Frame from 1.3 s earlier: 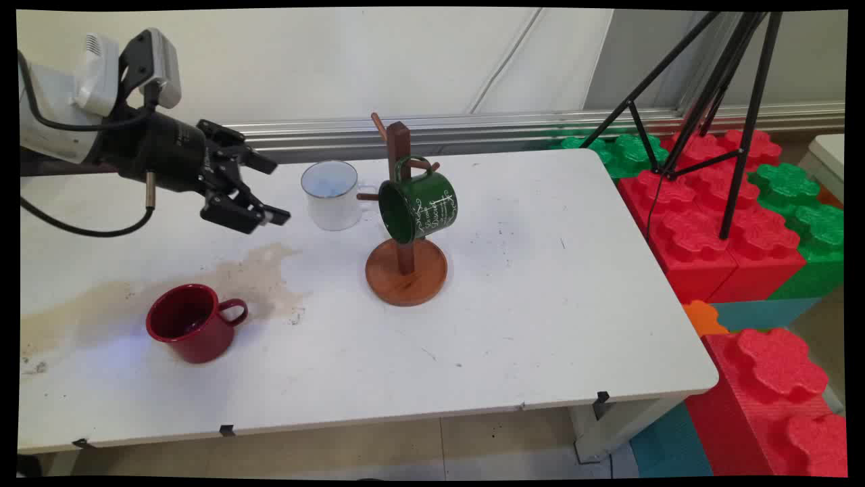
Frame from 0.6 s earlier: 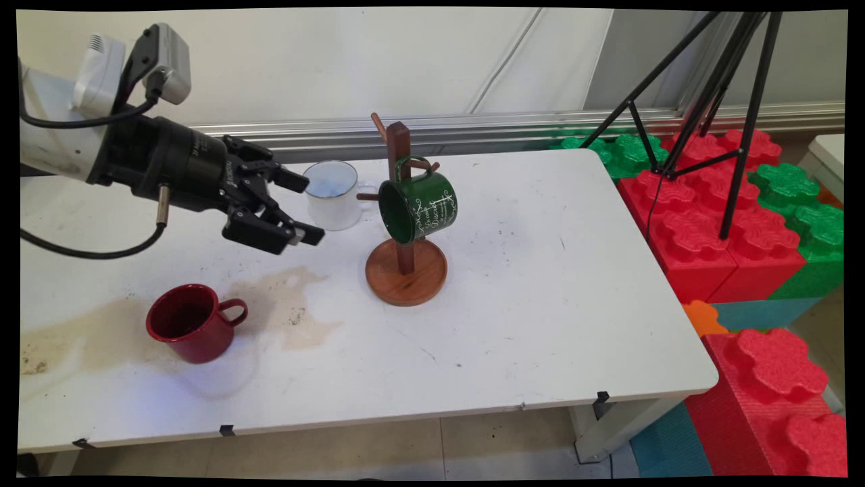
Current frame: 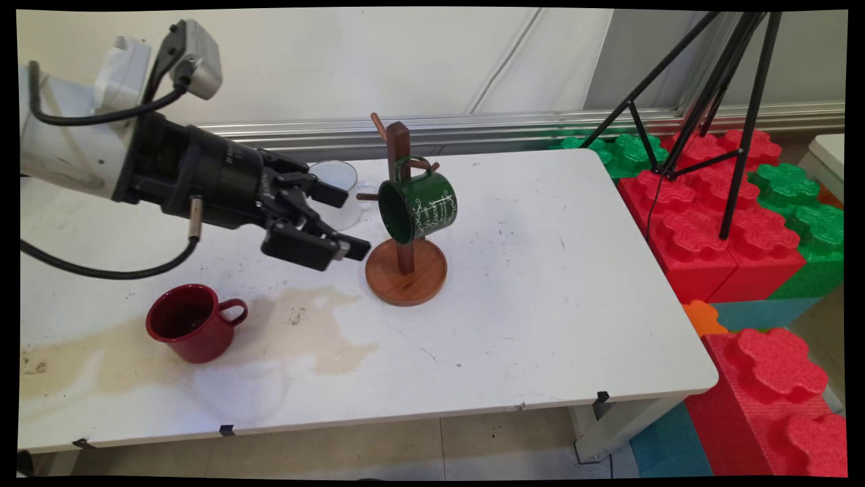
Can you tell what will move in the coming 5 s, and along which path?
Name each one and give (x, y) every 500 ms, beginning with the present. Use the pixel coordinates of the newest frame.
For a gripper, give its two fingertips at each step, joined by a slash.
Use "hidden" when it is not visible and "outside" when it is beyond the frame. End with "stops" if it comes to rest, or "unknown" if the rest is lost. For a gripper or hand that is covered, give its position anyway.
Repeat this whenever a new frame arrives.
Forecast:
black two-finger gripper: (368, 250)/(346, 199) (387, 246)/(362, 200) (407, 242)/(377, 202) (428, 238)/(397, 200) (437, 233)/(409, 201) (439, 227)/(415, 204) (438, 223)/(420, 206) (429, 221)/(417, 209) (424, 219)/(416, 211) (427, 221)/(419, 213) (431, 232)/(423, 222)

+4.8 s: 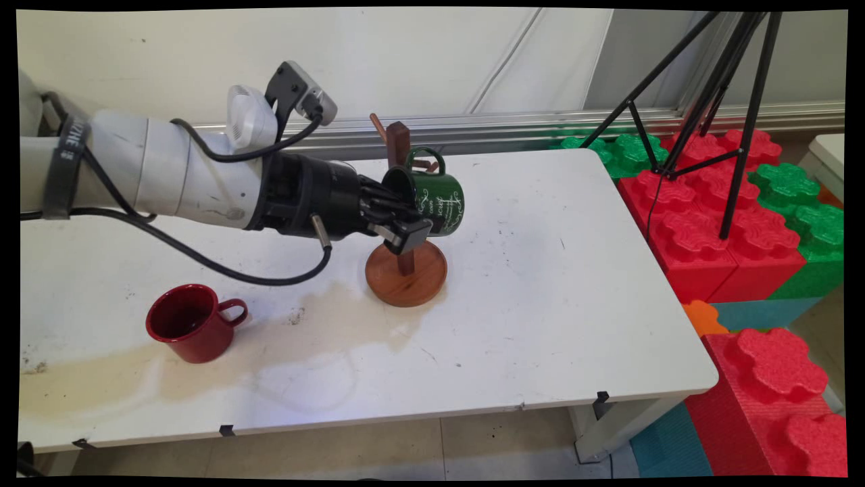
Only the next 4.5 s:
green mug with white pattern: (426, 200) (426, 217) (401, 231) (356, 252) (316, 276) (294, 297) (284, 311) (284, 316) (284, 321) (284, 325)
black two-finger gripper: (431, 223)/(423, 214) (428, 245)/(421, 235) (396, 262)/(392, 252) (348, 284)/(345, 273) (305, 307)/(303, 296) (283, 327)/(282, 316) (274, 337)/(274, 326) (275, 341)/(276, 330) (276, 345)/(277, 334) (277, 348)/(278, 337)

